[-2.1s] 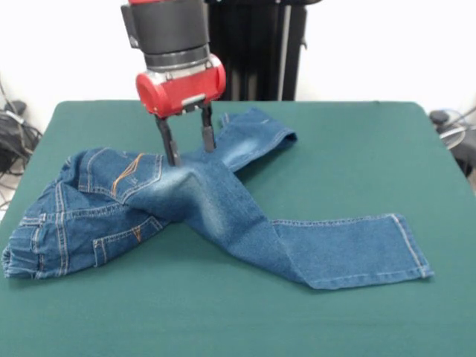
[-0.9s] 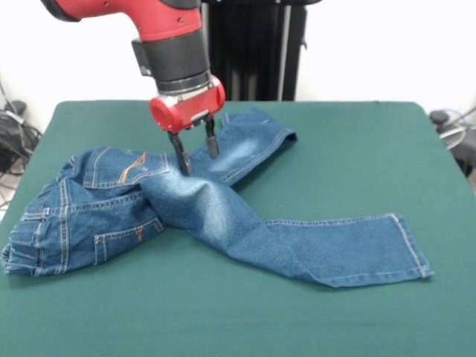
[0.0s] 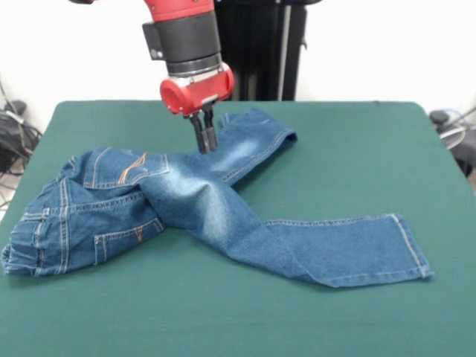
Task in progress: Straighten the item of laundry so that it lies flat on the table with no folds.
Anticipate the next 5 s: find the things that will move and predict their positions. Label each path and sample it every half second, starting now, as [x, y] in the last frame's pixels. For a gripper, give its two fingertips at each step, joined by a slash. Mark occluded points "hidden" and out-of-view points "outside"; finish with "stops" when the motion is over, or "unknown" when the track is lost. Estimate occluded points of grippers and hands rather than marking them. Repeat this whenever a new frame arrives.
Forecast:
red two-finger robot gripper: [205, 153]/[213, 150] [207, 150]/[215, 147] [195, 149]/[207, 144] [161, 154]/[191, 138] [139, 164]/[173, 149] [128, 172]/[164, 158] [132, 193]/[167, 178] [141, 213]/[172, 195] [152, 226]/[178, 206] [150, 219]/[173, 199] [161, 216]/[177, 201]

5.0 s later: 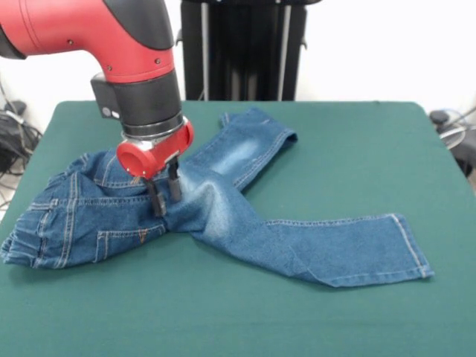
blue denim jeans: [206, 209] [206, 209] [206, 209] [206, 209] [206, 209] [205, 208] [205, 208] [198, 200] [180, 185] [177, 181] [177, 182]
red two-finger robot gripper: [161, 216]/[177, 201] [166, 211]/[173, 205] [165, 210]/[173, 205] [167, 203]/[175, 197] [155, 210]/[178, 190] [152, 210]/[176, 190] [151, 209]/[175, 189] [140, 195]/[163, 176] [115, 163]/[139, 143] [117, 157]/[140, 138] [119, 157]/[141, 138]

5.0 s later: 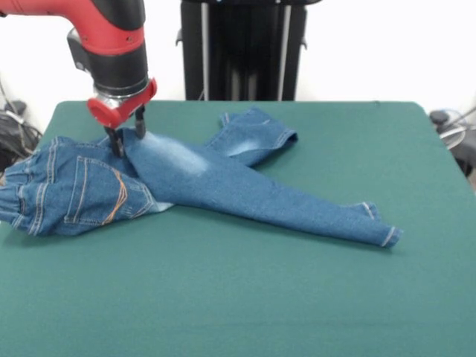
red two-finger robot gripper: [119, 157]/[141, 138] [115, 141]/[137, 123] [78, 87]/[104, 71] [58, 60]/[87, 46] [102, 85]/[128, 71] [146, 121]/[170, 108] [175, 141]/[197, 125] [178, 147]/[199, 131] [181, 150]/[202, 133] [175, 152]/[198, 138] [170, 155]/[195, 145]

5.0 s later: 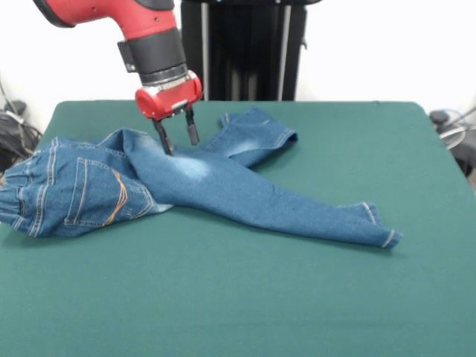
red two-finger robot gripper: [170, 155]/[195, 145] [177, 155]/[203, 144] [182, 137]/[209, 131] [200, 129]/[224, 123] [228, 141]/[244, 130] [202, 139]/[216, 123] [150, 138]/[169, 123] [117, 116]/[138, 104] [122, 115]/[141, 104] [120, 123]/[140, 111] [106, 146]/[129, 135]

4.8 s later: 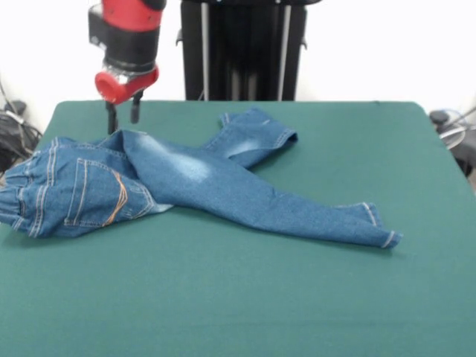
blue denim jeans: [178, 184] [178, 185] [178, 185] [178, 185] [178, 185] [178, 184] [178, 184] [193, 180] [231, 147] [265, 104] [276, 91]
red two-finger robot gripper: [112, 136]/[135, 123] [96, 161]/[121, 152] [91, 163]/[121, 154] [88, 163]/[117, 152] [92, 162]/[108, 155] [94, 161]/[103, 157] [96, 161]/[103, 156] [135, 136]/[142, 132] [199, 60]/[210, 55] outside outside

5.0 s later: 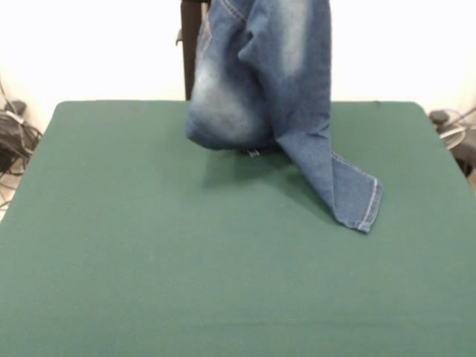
blue denim jeans: [277, 90] [273, 93] [263, 100] [244, 117] [241, 145] [240, 167] [243, 172] [240, 173] [240, 174] [237, 176] [233, 181]
red two-finger robot gripper: outside outside outside outside [202, 66]/[214, 62] [200, 129]/[211, 125] [206, 155]/[216, 151] [201, 164]/[211, 159] [200, 170]/[210, 165] [193, 179]/[203, 173] [181, 198]/[192, 192]

